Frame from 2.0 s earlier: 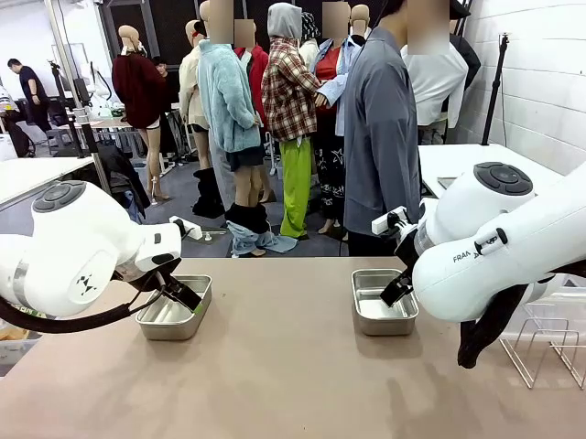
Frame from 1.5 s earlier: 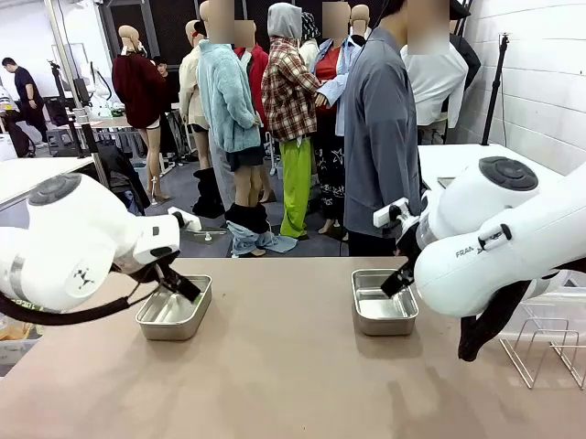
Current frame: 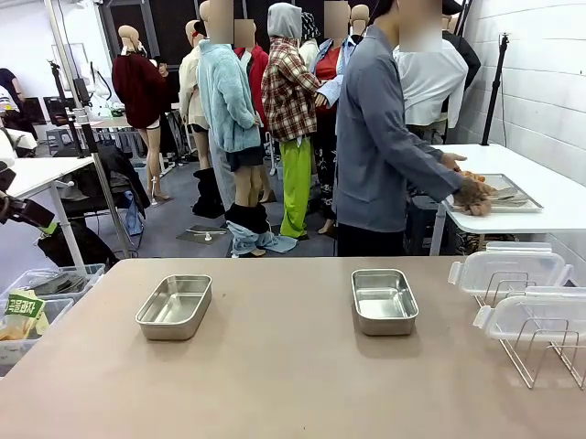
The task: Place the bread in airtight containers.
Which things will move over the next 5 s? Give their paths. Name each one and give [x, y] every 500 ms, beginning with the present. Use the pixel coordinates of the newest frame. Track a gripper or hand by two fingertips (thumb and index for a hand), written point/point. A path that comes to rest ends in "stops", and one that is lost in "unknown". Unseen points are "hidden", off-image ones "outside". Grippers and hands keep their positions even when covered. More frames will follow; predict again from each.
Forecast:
metal baking tray: [489, 193] [431, 196] [373, 199] [323, 204] [292, 215] [281, 223] [281, 226] [281, 227] [286, 227] stops
metal tongs: [502, 198] [422, 198] [343, 198] [275, 200] [241, 209] [233, 218] [233, 220] [233, 221] [237, 221] stops
golden croissant: [480, 187] [418, 190] [357, 192] [307, 198] [281, 208] [270, 216] [269, 218] [270, 219] [275, 219] stops
golden croissant: [470, 177] [428, 182] [386, 187] [349, 195] [326, 207] [315, 214] [313, 216] [315, 218] [321, 219] stops
hand on the left: [490, 196]/[488, 210] [407, 193]/[403, 209] [325, 190]/[318, 207] [262, 190]/[252, 205] [235, 198]/[224, 210] [224, 207]/[214, 219] [223, 208]/[213, 222] [224, 209]/[215, 224] [234, 208]/[221, 222] [240, 207]/[225, 221] [239, 207]/[225, 221]
hand on the right: [466, 158]/[461, 171] [440, 161]/[438, 177] [415, 164]/[415, 184] [389, 179]/[392, 197] [365, 203]/[371, 215] [353, 208]/[359, 220] [350, 209]/[358, 221] [352, 211]/[360, 222] [356, 217]/[363, 226] stops
robot's left gripper: [50, 231]/[8, 220] [51, 230]/[9, 219] [51, 230]/[9, 219] [51, 230]/[9, 219] [51, 230]/[9, 219] [51, 230]/[9, 219] [51, 230]/[9, 219] [52, 230]/[10, 219] [110, 215]/[69, 203] [147, 232]/[107, 225] [147, 233]/[107, 227]
robot's right gripper: outside outside outside outside outside outside outside outside outside/[553, 169] [507, 194]/[465, 208] [501, 195]/[458, 208]

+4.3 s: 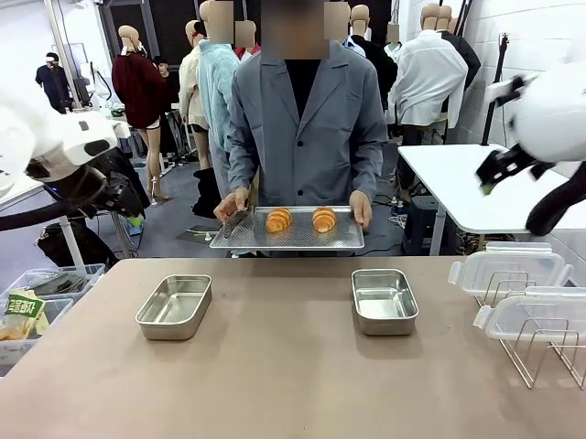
robot's left gripper: [135, 222]/[94, 213] [144, 226]/[104, 218] [152, 253]/[113, 248] [157, 275]/[120, 273] [163, 277]/[126, 276] [165, 286]/[129, 285] [171, 296]/[137, 296] [174, 303]/[140, 303] [170, 305]/[148, 305] [162, 307]/[156, 307] [160, 307]/[158, 307]
robot's right gripper: [535, 176]/[489, 188] [513, 190]/[470, 203] [458, 222]/[418, 238] [438, 270]/[400, 284] [438, 277]/[399, 289] [421, 278]/[382, 285] [417, 296]/[379, 301] [417, 302]/[380, 304] [407, 304]/[389, 304] [401, 304]/[399, 304] [402, 303]/[401, 303]

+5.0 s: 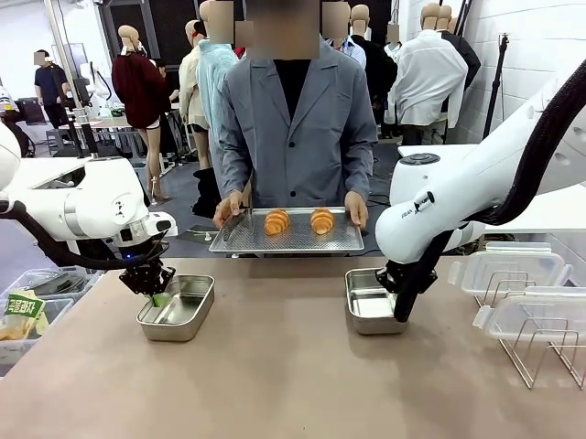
stainless steel container: [176, 308] [176, 308] [168, 287] [154, 264] stops
stainless steel container: [377, 301] [377, 301] [383, 277] [397, 248] [403, 247] stops
metal tongs: [238, 224] [238, 224] [238, 224] [238, 223] [238, 224] [242, 214] [254, 189] [264, 182] [274, 175] [330, 185] [344, 191]
golden croissant: [277, 222] [277, 221] [277, 221] [276, 220] [275, 221] [274, 224] [271, 227] [281, 207] [291, 188] [359, 206] [390, 233]
hand on the left: [235, 213]/[222, 227] [235, 213]/[222, 226] [235, 213]/[222, 225] [236, 212]/[221, 225] [242, 212]/[225, 222] [253, 202]/[235, 208] [257, 180]/[245, 185] [264, 173]/[252, 180] [271, 166]/[259, 176] [316, 168]/[304, 182] [332, 171]/[317, 184]
robot's left gripper: [160, 307]/[158, 307] [160, 307]/[158, 307] [160, 296]/[158, 296] [135, 260]/[133, 260] stops
robot's right gripper: [402, 303]/[401, 303] [402, 303]/[400, 303] [403, 295]/[402, 295] [422, 253]/[420, 253] stops

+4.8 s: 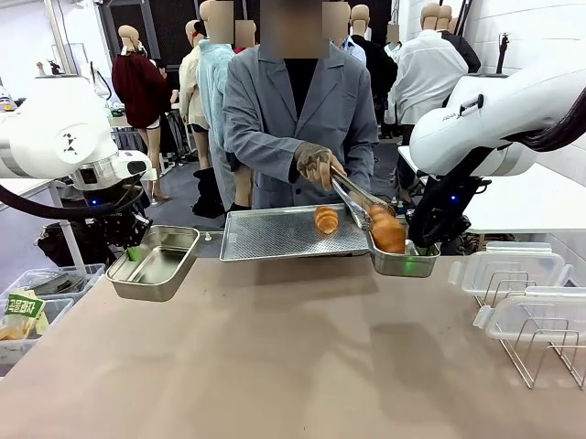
stainless steel container: [403, 246] [403, 246] [403, 246] [403, 246] [403, 246] [399, 266] [395, 291] [392, 308] stops
metal baking tray: [295, 232] [299, 234] [295, 232] [289, 228] [285, 228] [286, 224] [288, 220] [289, 217] [289, 217] [287, 218] [284, 219]
metal tongs: [356, 195] [327, 186] [255, 187] [232, 172] [235, 182] [240, 193] [246, 202] [249, 207] [248, 207] [247, 210] [244, 211]
golden croissant: [386, 230] [396, 237] [398, 236] [399, 236] [399, 236] [396, 256] [392, 281] [389, 298] [385, 302] stops
golden croissant: [326, 219] [329, 219] [325, 216] [320, 212] [316, 213] [318, 211] [321, 209] [323, 207] [322, 207] [322, 210] [319, 211]
hand on the left: [344, 175]/[329, 188] [313, 165]/[300, 178] [254, 169]/[241, 180] [233, 163]/[220, 175] [233, 171]/[222, 182] [240, 180]/[228, 189] [249, 188]/[234, 195] [255, 193]/[236, 198] [250, 194]/[230, 200] [232, 203]/[222, 212] [230, 203]/[219, 212]
hand on the right: [361, 219]/[368, 224] [363, 218]/[370, 220] [359, 214]/[367, 218] [355, 210]/[363, 214] [351, 210]/[359, 215] [353, 210]/[360, 215] [356, 210]/[363, 215] [358, 209]/[365, 215] [358, 210]/[364, 215] [356, 212]/[363, 217] [354, 213]/[361, 219]
robot's right gripper: [426, 253]/[425, 252] [426, 253]/[425, 252] [426, 253]/[425, 252] [426, 253]/[425, 252] [426, 253]/[425, 252] [425, 266]/[424, 265] [416, 309]/[414, 308] [420, 312]/[411, 311] [440, 285]/[409, 280] [487, 227]/[447, 223] [512, 210]/[470, 207]

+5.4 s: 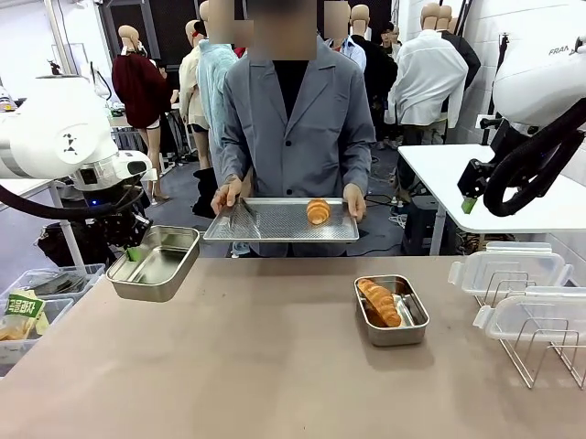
stainless steel container: [153, 262] [153, 262] [153, 262] [153, 262] [153, 262] [153, 263] [153, 263] [153, 263] [153, 263] [153, 263] [157, 277]
metal baking tray: [283, 219] [280, 219] [278, 222] [278, 227] [280, 225] [284, 223] [287, 225] [288, 226] [279, 215] [279, 203] [283, 205]
metal tongs: [242, 212] [239, 212] [255, 207] [282, 200] [260, 184] [200, 188] [188, 188] [197, 169] [232, 207] [231, 195] [235, 197]
golden croissant: [318, 211] [315, 211] [313, 212] [310, 215] [268, 201] [195, 220] [169, 251] [161, 265] [161, 265] [161, 265] [165, 279]
hand on the left: [229, 204]/[218, 213] [235, 200]/[214, 210] [253, 193]/[231, 204] [277, 184]/[262, 194] [259, 170]/[244, 177] [209, 174]/[189, 178] [200, 172]/[180, 178] [211, 155]/[192, 163] [244, 202]/[223, 204] [224, 183]/[210, 197] [227, 186]/[215, 199]
hand on the right: [353, 214]/[360, 220] [350, 215]/[357, 220] [348, 215]/[355, 221] [346, 216]/[353, 221] [349, 215]/[357, 220] [353, 214]/[360, 219] [354, 213]/[361, 219] [356, 212]/[363, 218] [348, 204]/[355, 211] [353, 194]/[361, 199] [355, 197]/[363, 203]

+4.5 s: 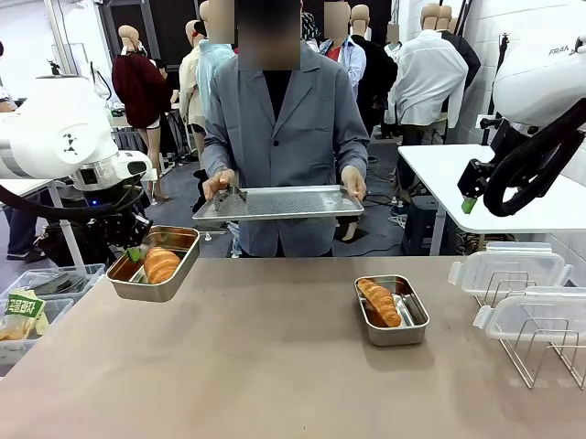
stainless steel container: [153, 263] [157, 277] [161, 291] [165, 305] [171, 311] stops
metal baking tray: [279, 203] [283, 205] [287, 207] [291, 209] [289, 211] [319, 206] [387, 195] [444, 192] [492, 191] [503, 196] [503, 196]
metal tongs: [231, 195] [235, 197] [240, 198] [244, 200] [242, 202] [278, 201] [365, 197] [440, 198] [503, 200] [515, 205] [515, 205]
golden croissant: [161, 265] [165, 279] [168, 293] [171, 307] [178, 313] stops
hand on the left: [224, 183]/[210, 197] [227, 186]/[215, 199] [230, 190]/[220, 202] [233, 193]/[225, 205] [231, 195]/[221, 207] [264, 194]/[255, 208] [345, 192]/[339, 211] [421, 197]/[420, 211] [485, 202]/[488, 213] [490, 206]/[494, 218] [434, 211]/[430, 224]
hand on the right: [353, 194]/[361, 199] [355, 197]/[363, 203] [358, 201]/[365, 207] [361, 204]/[367, 210] [359, 205]/[365, 211] [372, 194]/[378, 199] [406, 173]/[411, 177] [436, 168]/[436, 174] [462, 165]/[458, 172] [469, 165]/[466, 173] [451, 176]/[448, 183]
robot's left gripper: [136, 260]/[134, 260] [136, 260]/[134, 260] [137, 278]/[135, 278] [148, 305]/[146, 305] [154, 310]/[150, 310] [152, 290]/[130, 290] [79, 245]/[42, 246] [0, 228]/outside stops

